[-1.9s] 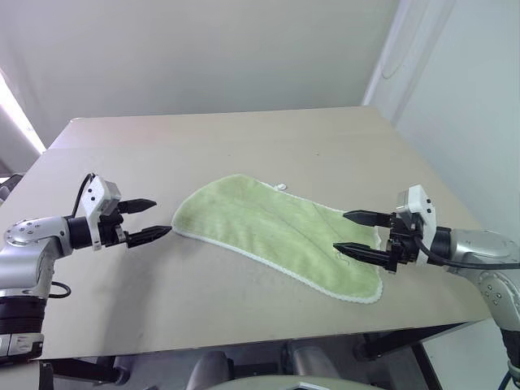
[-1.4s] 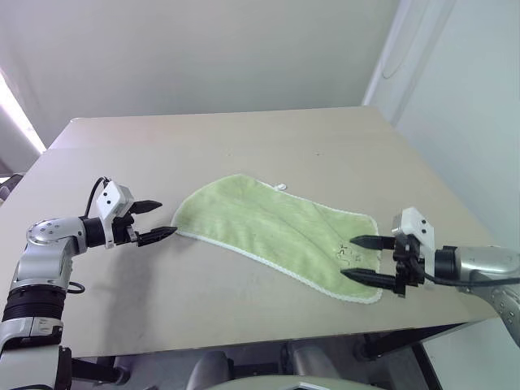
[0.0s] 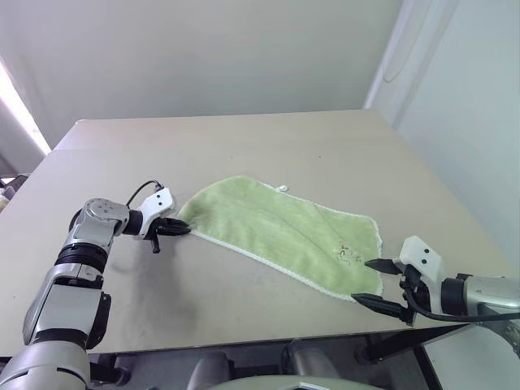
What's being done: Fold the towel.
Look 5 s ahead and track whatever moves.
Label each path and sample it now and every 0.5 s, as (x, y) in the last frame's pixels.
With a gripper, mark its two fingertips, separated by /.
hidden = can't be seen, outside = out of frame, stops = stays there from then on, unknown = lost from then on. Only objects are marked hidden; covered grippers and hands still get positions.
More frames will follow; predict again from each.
light green towel: (284, 235) (284, 234) (283, 232) (282, 228) (286, 181) (300, 161) (297, 173) (304, 183) (317, 207) (311, 236) (305, 248)
left gripper: (189, 225)/(192, 231) (188, 227)/(190, 230) (187, 227)/(188, 230) (184, 219)/(185, 222) (182, 144)/(183, 146) (164, 117)/(166, 119) (176, 154)/(178, 156) (208, 172)/(209, 173) (230, 175)/(232, 177) (258, 182)/(259, 184) (273, 192)/(275, 195)
right gripper: (364, 263)/(350, 295) (364, 271)/(353, 295) (363, 278)/(356, 292) (365, 269)/(362, 275) (386, 172)/(383, 176) (391, 133)/(388, 137) (366, 173)/(362, 177) (362, 170)/(358, 175) (370, 150)/(366, 157) (354, 176)/(350, 183) (343, 194)/(338, 201)

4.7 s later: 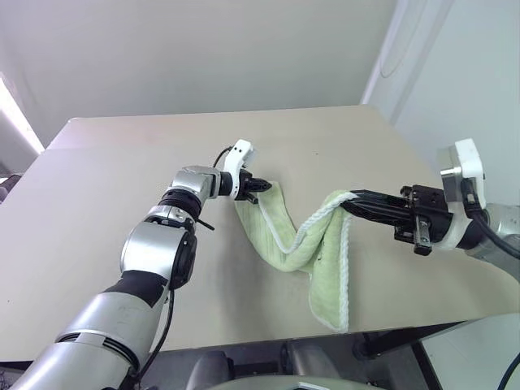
light green towel: (305, 248) (305, 248) (305, 249) (306, 249) (305, 250) (308, 250) (305, 248) (307, 210) (286, 148) (275, 163) (242, 222)
left gripper: (271, 184)/(272, 186) (275, 198)/(277, 201) (272, 196)/(274, 198) (270, 195)/(271, 197) (271, 182)/(272, 184) (273, 196)/(275, 199) (272, 181)/(274, 184) (234, 124)/(236, 126) (176, 116)/(179, 118) (161, 141)/(162, 144) (132, 239)/(134, 241)
right gripper: (344, 195)/(339, 202) (343, 193)/(338, 200) (344, 195)/(339, 202) (341, 195)/(336, 202) (343, 200)/(339, 206) (344, 199)/(339, 205) (344, 199)/(340, 205) (362, 160)/(357, 164) (388, 107)/(384, 110) (366, 150)/(362, 154) (351, 238)/(348, 244)

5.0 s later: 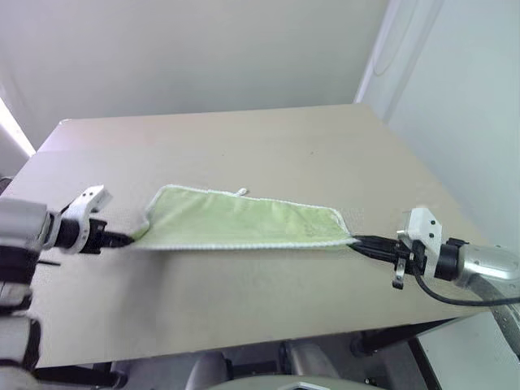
light green towel: (242, 222) (242, 259) (246, 250) (248, 244) (247, 239) (247, 232) (248, 232) (247, 232) (246, 232) (237, 232) (240, 234)
left gripper: (132, 239)/(134, 241) (117, 284)/(119, 285) (140, 248)/(142, 249) (154, 223)/(156, 224) (157, 214)/(159, 216) (160, 189)/(162, 191) (169, 211)/(171, 212) (130, 191)/(149, 196) (150, 223)/(162, 247) (139, 237)/(149, 266) (110, 261)/(120, 288)
right gripper: (351, 238)/(348, 244) (366, 285)/(363, 292) (355, 249)/(352, 254) (345, 229)/(341, 233) (355, 221)/(344, 235) (369, 210)/(345, 227) (370, 215)/(348, 235) (349, 208)/(331, 212) (324, 245)/(312, 238) (315, 254)/(305, 245) (314, 251)/(305, 242)

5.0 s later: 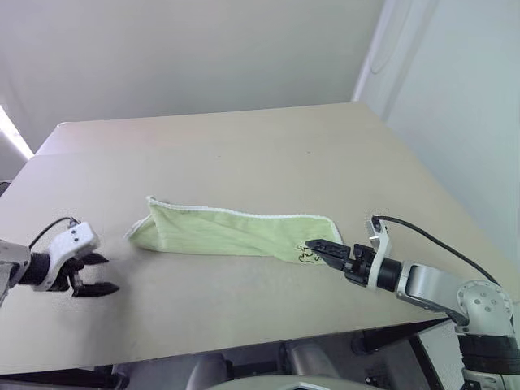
light green towel: (240, 234) (241, 235) (243, 235) (243, 235) (241, 234) (257, 231) (277, 226) (268, 225) (257, 226) (253, 227) (251, 227)
left gripper: (110, 261)/(120, 288) (168, 201)/(179, 226) (184, 204)/(194, 230) (194, 206)/(203, 232) (195, 206)/(204, 233) (190, 206)/(201, 233) (185, 206)/(196, 231) (181, 202)/(193, 227) (180, 201)/(192, 225) (179, 203)/(191, 228) (175, 205)/(188, 227)
right gripper: (314, 251)/(305, 242) (334, 265)/(323, 251) (340, 266)/(328, 250) (343, 267)/(330, 248) (338, 260)/(324, 241) (352, 241)/(342, 229) (368, 217)/(362, 211) (341, 204)/(336, 199) (295, 220)/(290, 215) (256, 236)/(252, 232) (258, 227)/(246, 231)

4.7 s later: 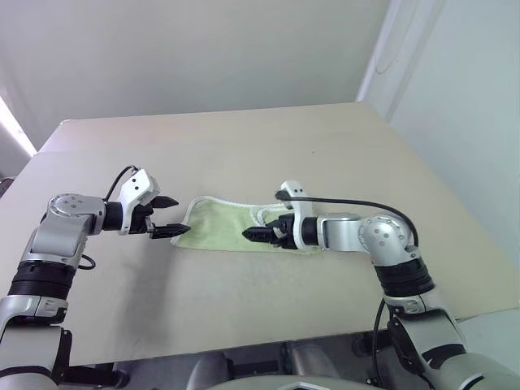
light green towel: (252, 227) (250, 227) (249, 227) (249, 227) (251, 227) (253, 227) (250, 227) (234, 231) (221, 235) (232, 231) (245, 230)
left gripper: (179, 203)/(191, 228) (172, 206)/(186, 226) (166, 213)/(182, 224) (163, 224)/(179, 222) (173, 230)/(189, 219) (185, 230)/(201, 218) (189, 231)/(201, 226) (172, 243)/(176, 240) (159, 240)/(162, 238) (185, 217)/(189, 216) (229, 225)/(232, 224)
right gripper: (247, 236)/(241, 233) (265, 221)/(249, 229) (279, 204)/(257, 219) (285, 182)/(262, 198) (296, 180)/(272, 193) (303, 181)/(279, 192) (309, 182)/(283, 192) (307, 195)/(285, 210) (303, 221)/(287, 248) (308, 232)/(293, 262) (311, 234)/(294, 262)

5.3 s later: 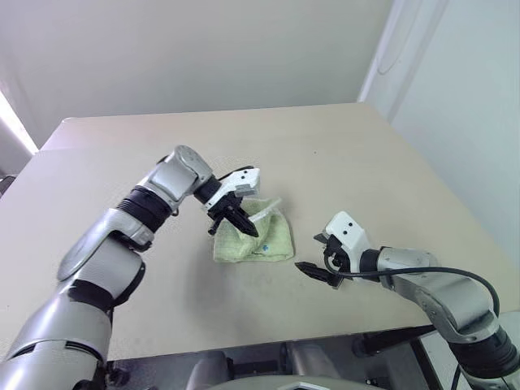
left gripper: (256, 236)/(258, 236) (273, 208)/(276, 213) (271, 184)/(274, 195) (245, 186)/(248, 202) (224, 200)/(230, 219) (234, 219)/(237, 238) (228, 207)/(231, 227) (208, 212)/(209, 235) (209, 222)/(209, 247) (208, 226)/(209, 251) (208, 228)/(210, 253)
right gripper: (313, 237)/(294, 264) (315, 235)/(295, 262) (315, 228)/(296, 255) (308, 210)/(287, 235) (276, 203)/(257, 225) (279, 217)/(259, 240) (280, 209)/(265, 237) (267, 221)/(262, 259) (256, 229)/(258, 268) (252, 225)/(254, 263) (249, 225)/(251, 258)

